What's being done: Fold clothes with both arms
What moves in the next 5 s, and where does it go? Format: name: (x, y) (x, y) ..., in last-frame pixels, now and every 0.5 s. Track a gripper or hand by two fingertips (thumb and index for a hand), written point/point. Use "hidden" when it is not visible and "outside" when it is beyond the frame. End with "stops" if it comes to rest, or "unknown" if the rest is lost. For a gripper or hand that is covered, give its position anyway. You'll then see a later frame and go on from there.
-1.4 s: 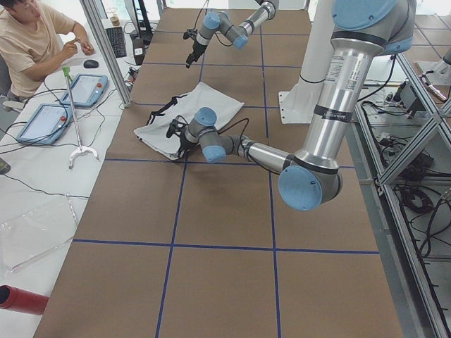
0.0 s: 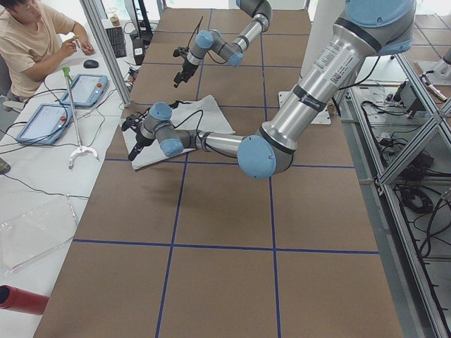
light grey T-shirt with black trim: (179, 132) (179, 132) (179, 132) (180, 132) (181, 132) (186, 127) (196, 118) (205, 109) (208, 106) stops
robot's left gripper: (131, 159)/(141, 147) (133, 159)/(142, 147) (133, 160)/(142, 147) (133, 160)/(142, 148) (133, 160)/(142, 147) (134, 159)/(143, 146) (136, 157)/(145, 145) (139, 154)/(149, 141) (164, 133)/(173, 119) (210, 122)/(215, 106) (241, 128)/(240, 113)
robot's right gripper: (176, 88)/(185, 83) (171, 101)/(180, 97) (173, 104)/(180, 99) (175, 105)/(179, 102) (177, 104)/(178, 104) (191, 99)/(192, 99) (213, 90)/(213, 89) (221, 81)/(222, 80) (223, 77)/(226, 74) (227, 69)/(231, 66) (228, 67)/(232, 64)

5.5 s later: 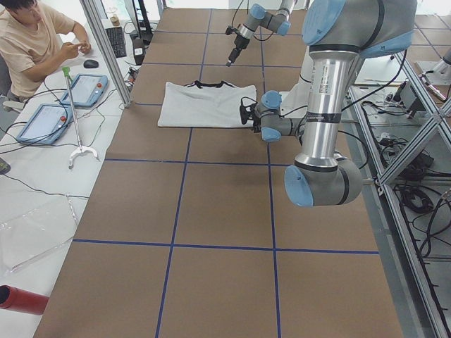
robot's left gripper: (253, 129)/(251, 117) (254, 129)/(252, 118) (256, 126)/(254, 116) (256, 126)/(254, 117) (253, 120)/(253, 120) stops
robot's right gripper: (228, 67)/(232, 64) (228, 67)/(232, 64) (228, 67)/(232, 64) (228, 68)/(232, 64) (228, 69)/(233, 66) (237, 79)/(244, 76) (244, 88)/(252, 85) (246, 91)/(253, 87) (246, 93)/(253, 89) stops

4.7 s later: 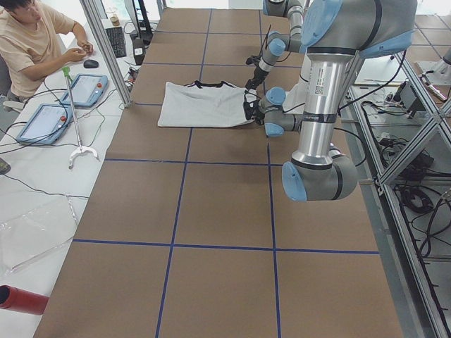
light grey T-shirt with black trim: (208, 106) (208, 105) (207, 104) (213, 102) (225, 100) (223, 101) (216, 104) (215, 104) stops
human hand on the left: (82, 50)/(87, 53) (81, 49)/(85, 51) (80, 47)/(84, 48) (77, 46)/(82, 46) (73, 43)/(79, 44) (74, 44)/(79, 45) (75, 44)/(80, 46) (74, 43)/(79, 42) (73, 41)/(78, 39) (72, 39)/(76, 36) (71, 39)/(75, 35)
robot's left gripper: (253, 118)/(253, 117) (253, 118)/(253, 117) (254, 116)/(254, 115) (262, 93)/(262, 92) (266, 86)/(266, 85) (240, 93)/(240, 92) (217, 105)/(217, 104) (204, 111)/(204, 111) (201, 116)/(201, 107) (202, 116)/(204, 102) (203, 116)/(204, 102)
robot's right gripper: (246, 94)/(253, 90) (245, 95)/(252, 93) (246, 93)/(248, 93) (250, 75)/(252, 75) (256, 64)/(257, 64) (235, 69)/(236, 69) (214, 80)/(215, 80) (204, 87)/(205, 87) (201, 89)/(204, 87) (205, 92)/(213, 87) (205, 96)/(213, 89)

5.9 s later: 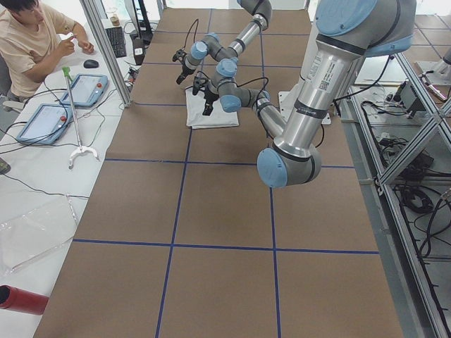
human hand on the left: (71, 39)/(75, 35) (71, 39)/(75, 35) (71, 39)/(75, 35) (75, 43)/(79, 42) (78, 48)/(83, 50) (79, 48)/(84, 50) (79, 48)/(84, 49) (79, 47)/(84, 47) (79, 48)/(85, 49) stops
robot's left gripper: (204, 114)/(205, 100) (211, 113)/(213, 98) (213, 119)/(219, 105) (191, 157)/(205, 143) (201, 205)/(212, 185) (220, 229)/(224, 205) (229, 236)/(234, 211) (223, 228)/(230, 204) (220, 224)/(227, 201) stops
robot's right gripper: (179, 85)/(187, 76) (186, 75)/(190, 66) (198, 33)/(198, 24) (212, 3)/outside (232, 5)/outside (238, 7)/(237, 1) stops

